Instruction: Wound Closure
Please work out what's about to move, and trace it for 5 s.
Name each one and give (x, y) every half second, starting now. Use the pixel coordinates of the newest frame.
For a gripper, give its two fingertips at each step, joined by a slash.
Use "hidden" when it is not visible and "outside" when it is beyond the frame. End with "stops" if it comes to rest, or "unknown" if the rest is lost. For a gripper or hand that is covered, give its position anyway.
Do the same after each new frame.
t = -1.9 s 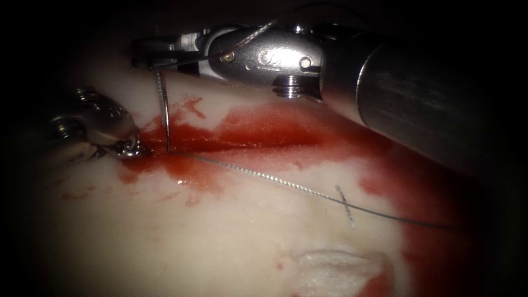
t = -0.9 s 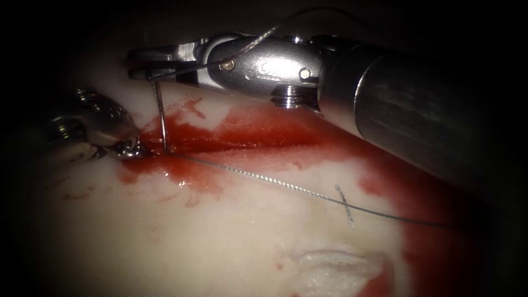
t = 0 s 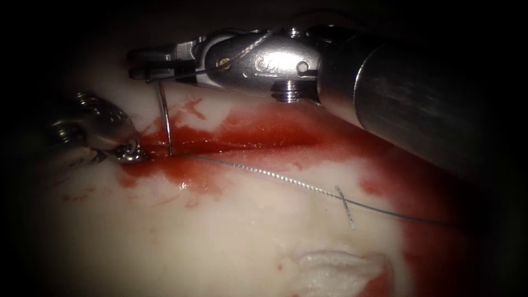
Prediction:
right gripper: (128, 54)/(129, 73) (125, 55)/(126, 74) (125, 58)/(125, 77) (124, 65)/(125, 83) (124, 69)/(126, 88) (127, 66)/(129, 84) (127, 66)/(129, 84) (127, 65)/(129, 83) (129, 64)/(130, 83) (131, 56)/(132, 75) (131, 57)/(132, 75)

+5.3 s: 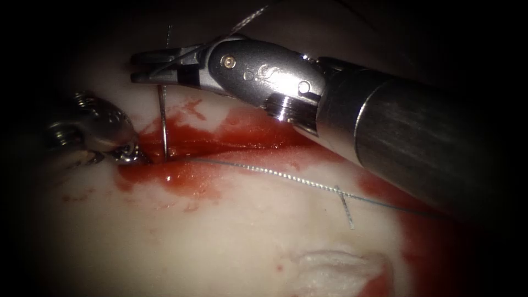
braided suture thread: (300, 130) (300, 130) (300, 132) (300, 132) (300, 124) (300, 119) (300, 122) stops
left gripper: (154, 162)/(149, 165) (156, 166)/(151, 168) (158, 171)/(153, 173) (158, 174)/(153, 177) (150, 166)/(145, 169) (146, 162)/(141, 165) (148, 163)/(143, 167) (149, 164)/(144, 167) (149, 166)/(144, 169) (153, 170)/(148, 172) (149, 167)/(145, 171)
right gripper: (131, 59)/(132, 78) (130, 59)/(131, 78) (135, 64)/(135, 82) (139, 70)/(137, 86) (138, 64)/(138, 81) (142, 51)/(142, 68) (140, 54)/(140, 72) (144, 57)/(144, 74) stops

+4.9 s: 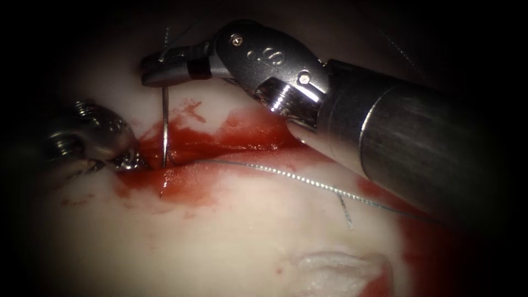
curved suture needle: (165, 127) (168, 115) (168, 116) (168, 116) (167, 118) (167, 122) (167, 126) (170, 131) (170, 144) (169, 159) (165, 172)
braided suture thread: (300, 126) (300, 118) (300, 120) (300, 122) (300, 123) (300, 126) (300, 128) (299, 130) (295, 134) (291, 138) (288, 139)
left gripper: (151, 168)/(146, 172) (144, 163)/(139, 167) (146, 164)/(141, 168) (148, 165)/(143, 169) (151, 167)/(146, 170) (152, 169)/(147, 172) (153, 171)/(148, 173) (155, 173)/(150, 176) (159, 180)/(154, 183) (163, 187)/(158, 191) (158, 182)/(153, 185)
right gripper: (142, 64)/(143, 81) (148, 49)/(147, 65) (147, 49)/(147, 65) (147, 49)/(146, 65) (146, 50)/(146, 66) (146, 56)/(146, 72) (146, 62)/(146, 78) (153, 72)/(151, 86) (156, 94)/(153, 106) (157, 119)/(154, 129) (157, 140)/(155, 146)

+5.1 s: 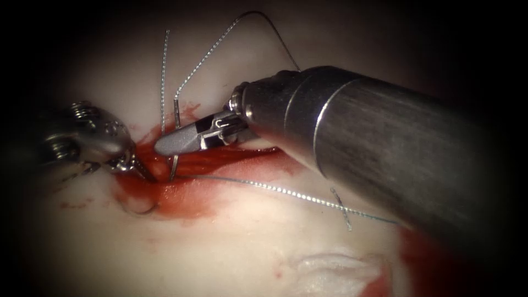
curved suture needle: (164, 175) (162, 172) (165, 155) (168, 139) (170, 132) (171, 131) (172, 130) (172, 130) (174, 129) (171, 134) (154, 138)
braided suture thread: (287, 139) (287, 135) (285, 128) (283, 120) (282, 115) (283, 114) (285, 114) (287, 114) (287, 114) (286, 121) (285, 132)
left gripper: (157, 180)/(152, 183) (148, 172)/(143, 175) (145, 144)/(136, 167) (141, 116)/(130, 158) (124, 131)/(110, 190) (143, 135)/(138, 190) (157, 137)/(158, 191) (169, 136)/(171, 192) (180, 143)/(183, 180) (184, 159)/(183, 172) (165, 146)/(162, 156)
right gripper: (157, 144)/(155, 149) (154, 147)/(153, 153) (162, 122)/(157, 141) (169, 97)/(161, 129) (182, 78)/(170, 114) (200, 59)/(188, 100) (216, 43)/(210, 91) (230, 29)/(234, 85) (229, 24)/(234, 82) (227, 29)/(229, 85) (211, 47)/(213, 97)

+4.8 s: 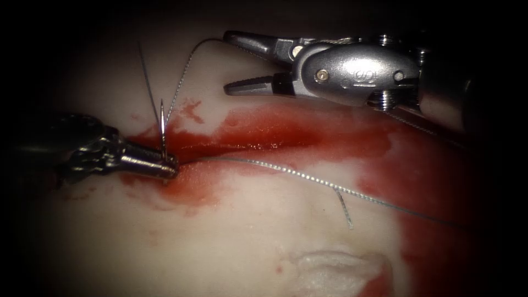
curved suture needle: (165, 144) (139, 129) (114, 114) (94, 109) (82, 100) (63, 71) hidden hidden hidden (58, 161) (58, 161)
braided suture thread: (285, 132) (285, 131) (284, 130) (280, 132) (264, 136) (243, 143) (232, 147) (219, 146) (211, 141) (206, 143) (205, 145)
left gripper: (177, 166)/(174, 176) (146, 117)/(145, 127) (111, 75)/(111, 83) (76, 64)/(75, 72) (57, 70)/(56, 78) (43, 54)/(41, 61) outside outside outside (46, 153)/(45, 159) (48, 153)/(47, 159)
right gripper: (224, 36)/(225, 89) (192, 63)/(195, 108) (159, 92)/(162, 121) (129, 134)/(132, 146) (135, 198)/(141, 210) (187, 265)/(195, 277) (275, 288)/(283, 295) (364, 293)/(371, 296) (311, 173)/(320, 221) (217, 116)/(227, 185) (169, 139)/(173, 175)

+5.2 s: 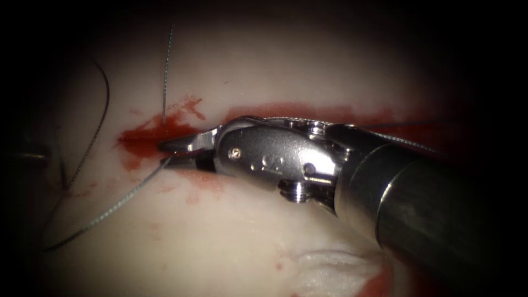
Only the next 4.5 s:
braided suture thread: (205, 145) (211, 148) (238, 162) (227, 172) (227, 172) (227, 172) (227, 173) (230, 174) (245, 179) (263, 177)
left gripper: (49, 153)/(48, 159) (44, 150)/(43, 157) (44, 150)/(43, 157) (45, 151)/(44, 158) (49, 153)/(48, 159) (53, 153)/(52, 161) (54, 154)/(53, 163) (55, 156)/(54, 165) stops
right gripper: (158, 146)/(161, 163) (209, 200)/(213, 212) (391, 285)/(398, 295) (395, 191)/(422, 256) (279, 127)/(252, 177) (182, 176)/(178, 187) (190, 182)/(188, 192) (225, 197)/(224, 206) (367, 245)/(367, 254) (482, 263)/(483, 273)

